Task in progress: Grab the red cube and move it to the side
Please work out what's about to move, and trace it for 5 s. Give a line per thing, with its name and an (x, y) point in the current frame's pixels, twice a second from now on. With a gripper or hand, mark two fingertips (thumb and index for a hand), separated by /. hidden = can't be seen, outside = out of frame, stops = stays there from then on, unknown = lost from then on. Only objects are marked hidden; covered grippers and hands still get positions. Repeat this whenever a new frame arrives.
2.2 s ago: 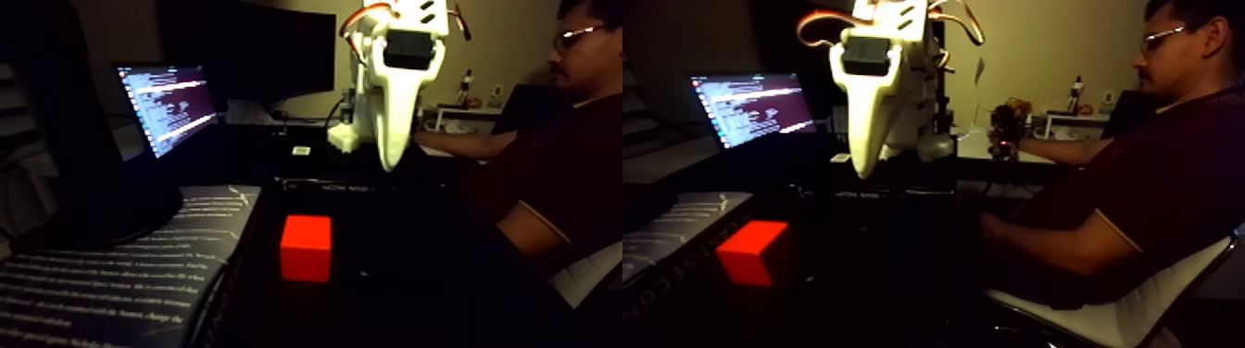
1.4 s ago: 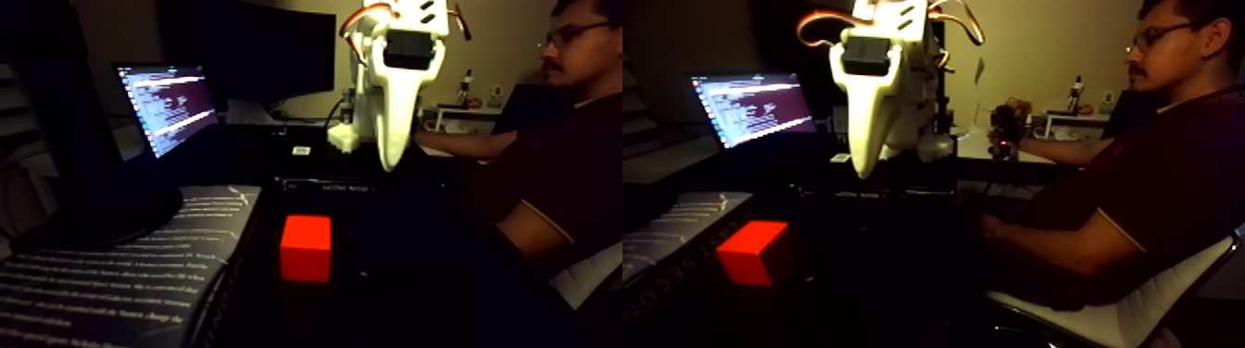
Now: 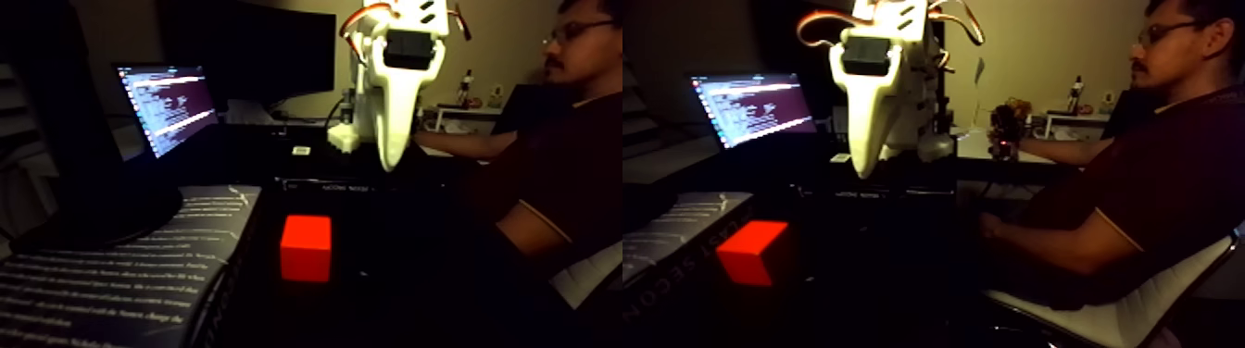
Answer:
white robot gripper: (389, 169)/(387, 163) (389, 169)/(387, 163) (389, 169)/(387, 163) (389, 169)/(387, 163) (386, 162)/(385, 156) (378, 139)/(378, 136) (373, 148)/(373, 145) (352, 142)/(355, 143) (328, 161)/(334, 160) (309, 209)/(320, 192) (303, 242)/(316, 203)
hand on the left: (395, 134)/(385, 140) (395, 134)/(385, 140) (395, 133)/(385, 139) (395, 130)/(385, 135) (396, 123)/(386, 129) (399, 108)/(389, 112) (398, 106)/(389, 110) (395, 100)/(386, 104) stops
hand on the right: (445, 208)/(432, 216) (445, 208)/(432, 216) (427, 172)/(414, 177) (405, 126)/(393, 130) (405, 120)/(393, 124) (407, 102)/(395, 106) (408, 94)/(396, 98) (405, 85)/(394, 89) (402, 78)/(390, 82) stops

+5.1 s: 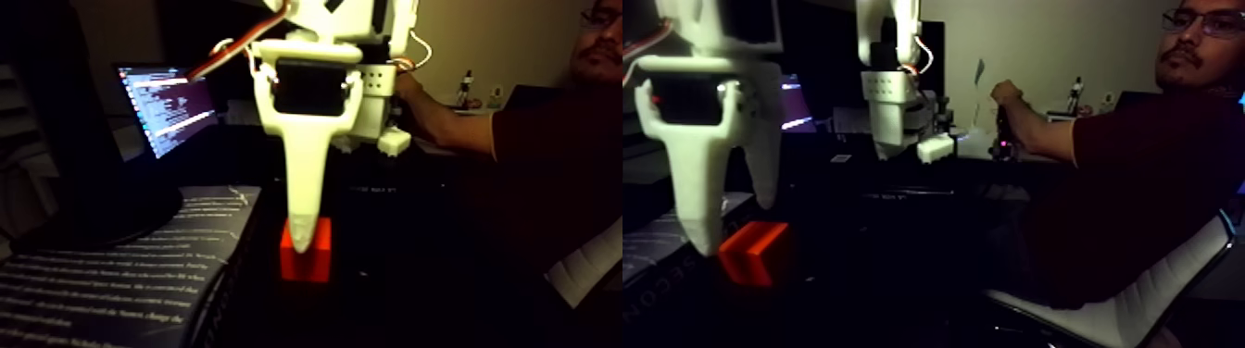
red cube: (305, 249) (305, 249) (305, 249) (305, 249) (305, 250) (305, 251) (306, 248) (310, 232) (308, 203) (243, 198) (190, 196)
white robot gripper: (302, 251)/(315, 206) (308, 257)/(320, 212) (316, 268)/(326, 219) (314, 276)/(324, 224) (309, 283)/(320, 229) (307, 283)/(317, 233) (310, 271)/(317, 235) (314, 252)/(320, 221) (312, 218)/(318, 195) (236, 212)/(254, 191) (175, 208)/(202, 188)

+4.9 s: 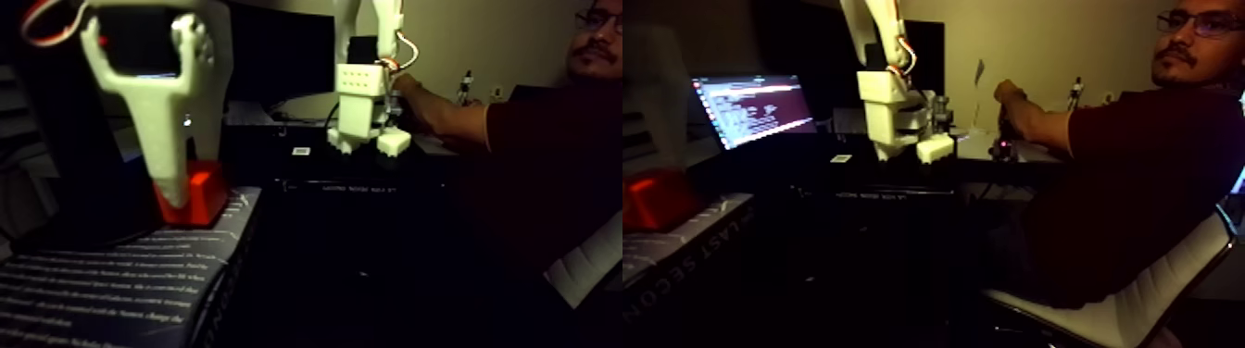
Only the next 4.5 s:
white robot gripper: (175, 206)/(202, 187) (173, 216)/(200, 194) (144, 247)/(210, 194) (260, 150)/(288, 133) (355, 156)/(362, 147) (391, 175)/(390, 167) (401, 172)/(400, 166) stops
hand on the left: (393, 91)/(383, 95) (393, 91)/(383, 95) (393, 91)/(383, 95) (393, 97)/(383, 101) (396, 113)/(387, 118) (399, 124)/(389, 130) (399, 129)/(389, 135) (399, 131)/(389, 137) stops
hand on the right: (401, 76)/(389, 80) (401, 76)/(389, 80) (401, 76)/(389, 80) (404, 82)/(392, 87) (407, 101)/(395, 107) (410, 119)/(398, 125) (410, 128)/(399, 134) (409, 133)/(398, 138) (402, 140)/(390, 145) (391, 150)/(378, 154)

